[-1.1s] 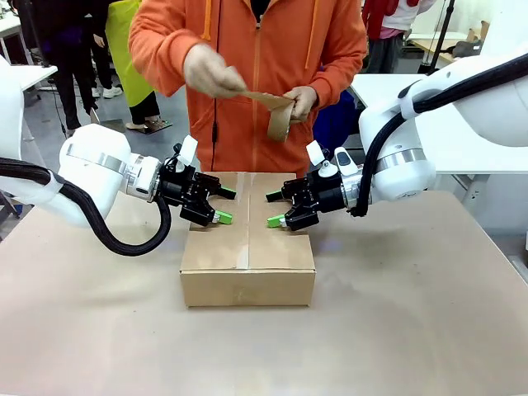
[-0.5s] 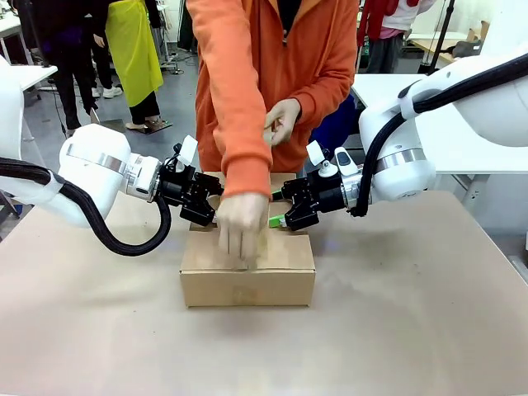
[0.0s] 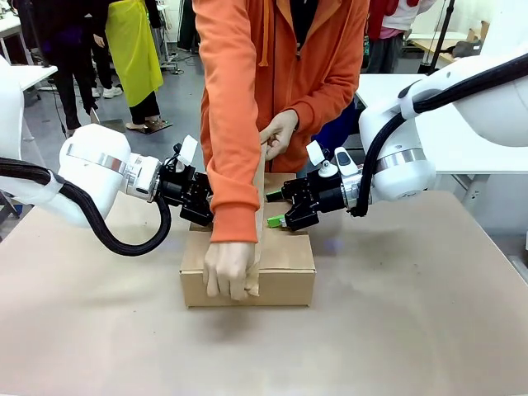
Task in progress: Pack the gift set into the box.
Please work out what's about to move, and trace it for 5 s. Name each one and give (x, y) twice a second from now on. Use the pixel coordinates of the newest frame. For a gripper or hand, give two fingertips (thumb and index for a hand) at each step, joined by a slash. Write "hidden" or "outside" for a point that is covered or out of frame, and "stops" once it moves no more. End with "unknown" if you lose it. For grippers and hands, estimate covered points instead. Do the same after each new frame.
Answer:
strip of brown packing tape: (255, 219) (253, 221) (251, 222) (251, 221) (251, 220) (251, 221) (251, 220) (252, 219) (251, 224) (251, 230) (250, 235)
hand on the left: (251, 286)/(241, 299) (268, 281)/(248, 298) (285, 275)/(255, 296) (283, 248)/(259, 289) (279, 213)/(261, 256) (271, 202)/(260, 235) (266, 191)/(261, 217) (273, 187)/(262, 218) (265, 191)/(262, 218) (262, 183)/(264, 205) (265, 169)/(266, 185)
hand on the right: (258, 140)/(266, 158) (256, 143)/(265, 160) (255, 146)/(264, 162) (253, 151)/(264, 166) (252, 152)/(261, 167) (256, 148)/(263, 165) (262, 145)/(266, 163) (260, 146)/(267, 157) (258, 154)/(263, 166) (258, 158)/(263, 172) (273, 163)/(280, 173)

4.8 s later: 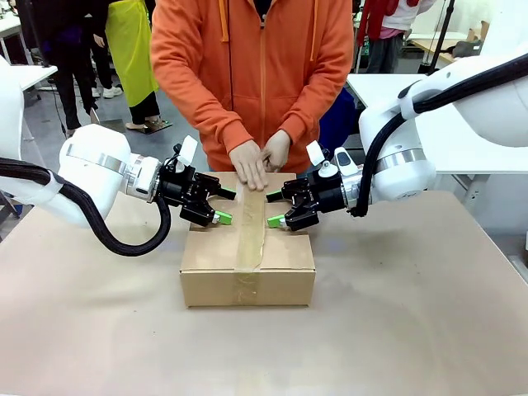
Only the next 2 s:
hand on the left: (265, 169)/(266, 185) outside outside outside (199, 188)/(192, 196)
hand on the right: (261, 158)/(267, 172) (287, 170)/(295, 177) (294, 176)/(300, 184) (299, 180)/(304, 187) (299, 186)/(306, 191)
robot's left gripper: (232, 222)/(236, 198) (233, 222)/(237, 198) (233, 222)/(237, 198) (229, 206)/(233, 181) (100, 149)/(100, 116)
robot's right gripper: (268, 200)/(268, 222) (268, 200)/(268, 221) (268, 200)/(268, 221) (276, 185)/(275, 207) (398, 123)/(387, 144)

